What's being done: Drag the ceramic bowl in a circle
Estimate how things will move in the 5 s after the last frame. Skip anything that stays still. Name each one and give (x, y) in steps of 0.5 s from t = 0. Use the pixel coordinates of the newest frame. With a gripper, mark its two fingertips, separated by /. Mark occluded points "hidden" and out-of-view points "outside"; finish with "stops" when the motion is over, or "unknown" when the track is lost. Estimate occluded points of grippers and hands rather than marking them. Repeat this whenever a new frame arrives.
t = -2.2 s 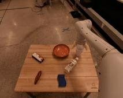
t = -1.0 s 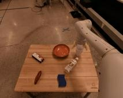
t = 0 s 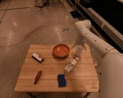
orange ceramic bowl: (61, 51) (61, 51) (61, 51) (61, 51) (61, 51) (61, 53) (61, 55) (64, 58) (57, 60) (50, 63) (49, 60)
clear plastic bottle: (71, 65) (71, 65) (71, 65) (71, 65) (71, 65) (71, 65) (72, 66) (73, 67) (73, 68) (74, 68) (74, 68)
robot's right gripper: (84, 51)/(71, 49) (77, 54)/(65, 53) (73, 56)/(62, 53) (72, 55)/(61, 52) (71, 56)/(61, 54) (67, 58)/(63, 57) (69, 58)/(68, 58) (73, 61)/(72, 61) (67, 65)/(66, 65) (58, 64)/(57, 64) (56, 58)/(56, 58)

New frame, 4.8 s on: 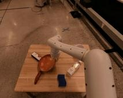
orange ceramic bowl: (47, 63) (53, 55) (61, 53) (65, 56) (63, 62) (58, 64) (52, 64) (52, 59) (55, 55) (59, 51) (60, 53)
robot's right gripper: (55, 61)/(55, 61) (61, 54)/(60, 54) (70, 53)/(69, 53) (73, 56)/(72, 56) (71, 61)/(71, 61) (66, 63)/(65, 63) (60, 61)/(59, 62) (60, 57)/(59, 57) (61, 54)/(60, 54) (68, 52)/(63, 51) (72, 53)/(61, 53)

